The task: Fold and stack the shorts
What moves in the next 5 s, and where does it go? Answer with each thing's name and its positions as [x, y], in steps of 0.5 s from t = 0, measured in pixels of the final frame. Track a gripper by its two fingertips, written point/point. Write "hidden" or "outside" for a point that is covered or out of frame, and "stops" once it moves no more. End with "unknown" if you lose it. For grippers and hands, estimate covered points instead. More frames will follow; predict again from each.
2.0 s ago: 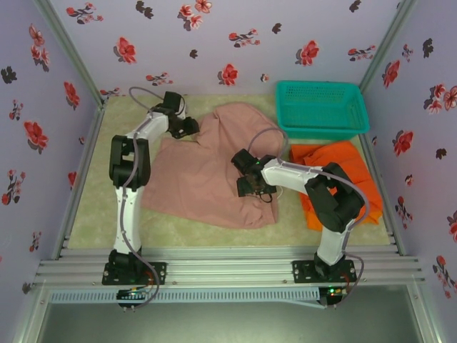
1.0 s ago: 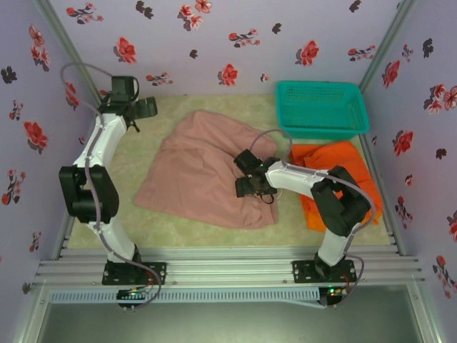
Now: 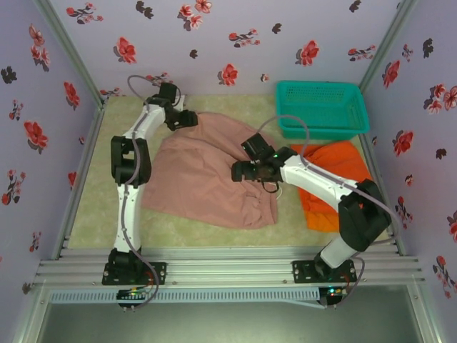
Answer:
pink drawstring shorts: [208, 174] [205, 172] [197, 171] [193, 170] [193, 170] [195, 169] [199, 167] [203, 165] stops
robot's left gripper: [183, 126]/[194, 123] [174, 120]/[175, 120] [134, 106]/[159, 102] [139, 149]/[161, 138] [142, 163]/[162, 150] [143, 164]/[163, 152] [142, 166]/[161, 153] [143, 173]/[160, 158] [162, 196]/[177, 181] [163, 200]/[177, 185] [164, 207]/[177, 191]
robot's right gripper: [238, 174]/[263, 174] [242, 178]/[267, 178] [237, 173]/[261, 174] [235, 134]/[253, 137] [237, 139]/[248, 142] [241, 144]/[245, 145] [259, 129]/[261, 129] [249, 125]/[270, 128] [197, 134]/[220, 135] [192, 134]/[211, 137] [204, 128]/[221, 135]

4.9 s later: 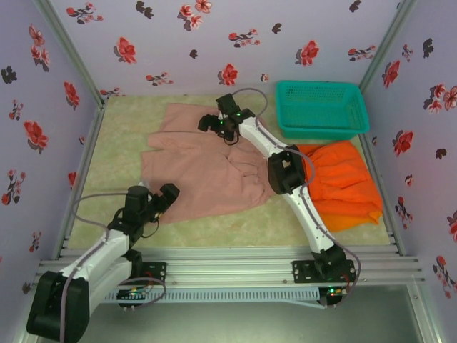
robot's left gripper: [164, 206]/[177, 190] [160, 210]/[173, 192] [151, 142]/[163, 123] [169, 119]/[180, 103] [178, 123]/[191, 110] [177, 120]/[190, 107] [171, 120]/[185, 107] [140, 136]/[154, 118] [138, 208]/[152, 187] [139, 240]/[149, 221] [145, 241]/[151, 229]
robot's right gripper: [203, 129]/[220, 136] [202, 126]/[221, 134] [192, 132]/[214, 133] [208, 191]/[230, 189] [211, 198]/[233, 197] [214, 201]/[236, 201] [208, 202]/[231, 202] [222, 179]/[247, 181] [251, 185]/[274, 191] [254, 182]/[277, 189] [255, 184]/[278, 191]

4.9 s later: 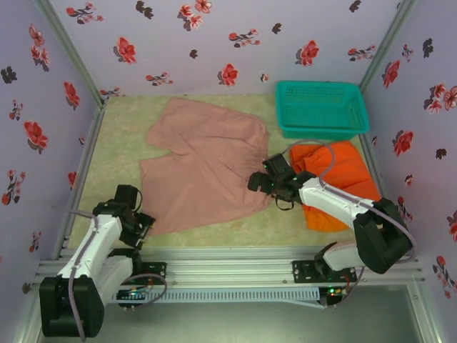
pink drawstring shorts: [201, 167] [203, 166] [204, 165] [204, 165] [202, 155] [198, 141] [203, 143] [208, 144] [211, 146] [211, 146] [210, 156]
robot's left gripper: [143, 242]/[151, 227] [147, 225]/[147, 225] [147, 218]/[147, 217] [147, 216]/[148, 216] [135, 187]/[135, 186] [99, 138]/[99, 138] [118, 119]/[118, 118] [157, 84]/[157, 84] [150, 86]/[171, 76] [158, 120]/[176, 107] [164, 156]/[181, 143]
robot's right gripper: [255, 184]/[278, 191] [262, 183]/[281, 191] [268, 190]/[281, 198] [271, 195]/[279, 199] [273, 179]/[273, 179] [272, 156]/[272, 156] [266, 170]/[266, 170] [271, 159]/[273, 161] [274, 131]/[292, 148] [239, 144]/[258, 156] [241, 159]/[261, 169]

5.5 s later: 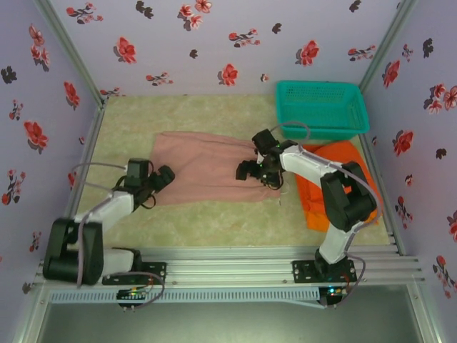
pink drawstring shorts: [209, 169] [209, 170] [209, 170] [210, 170] [221, 169] [244, 166] [242, 165] [238, 169] [238, 170] stops
robot's left gripper: [151, 188]/[169, 174] [148, 178]/[166, 165] [150, 171]/[167, 160] [146, 170]/[164, 158] [143, 168]/[160, 157] [143, 168]/[160, 157] [144, 170]/[161, 158] [145, 172]/[161, 160] [167, 161]/[180, 148] [212, 146]/[223, 133] [211, 157]/[224, 145]
robot's right gripper: [242, 178]/[264, 183] [272, 169]/[292, 173] [265, 180]/[280, 182] [269, 179]/[270, 180] [281, 158]/[283, 158] [303, 135]/[305, 134] [262, 137]/[263, 136] [206, 169]/[225, 160] [226, 149]/[249, 152] [241, 163]/[260, 172] [243, 179]/[261, 189]

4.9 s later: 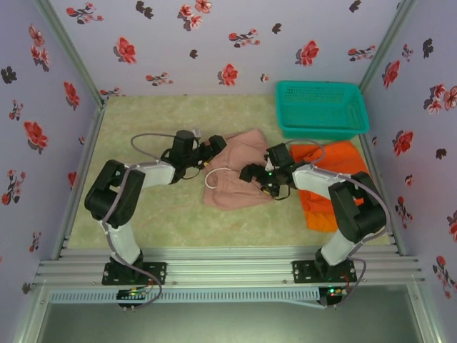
pink drawstring shorts: [239, 172] [241, 174] [242, 174] [242, 174] [242, 174] [252, 173] [262, 171] [282, 170] [309, 170] [331, 170] [334, 171]
robot's left gripper: [213, 156]/[225, 143] [206, 154]/[221, 143] [229, 172]/[245, 162] [224, 186]/[240, 177] [223, 186]/[238, 177] [220, 186]/[234, 177] [202, 177]/[219, 169] [199, 177]/[215, 169] [197, 177]/[214, 169] stops
robot's right gripper: [243, 178]/[261, 189] [246, 179]/[265, 188] [268, 168]/[291, 176] [268, 167]/[290, 173] [262, 172]/[278, 175] [262, 177]/[263, 177] [269, 158]/[269, 158] [301, 149]/[301, 149] [320, 139]/[320, 139] [359, 151]/[359, 151] [366, 152]/[368, 151]

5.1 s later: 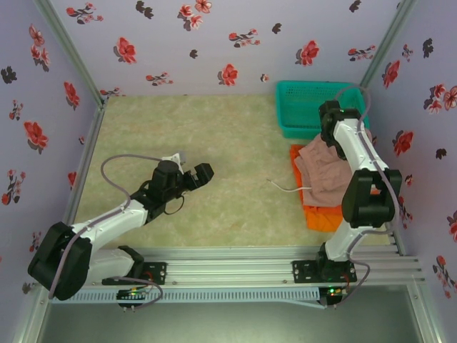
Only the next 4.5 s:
robot's left gripper: [194, 177]/[211, 168] [189, 174]/[206, 165] [189, 174]/[206, 166] [188, 174]/[205, 166] [187, 174]/[205, 165] [187, 174]/[204, 166] [160, 160]/[184, 156] [120, 167]/[146, 160] [112, 171]/[138, 163] [119, 167]/[144, 162]
robot's right gripper: [366, 153]/[369, 151] [345, 145]/[375, 142] [290, 141]/[311, 152] [290, 154]/[306, 168] [295, 148]/[310, 162] [291, 179]/[304, 196] [307, 157]/[325, 171] [313, 165]/[336, 172] [311, 157]/[334, 162] [306, 155]/[330, 159]

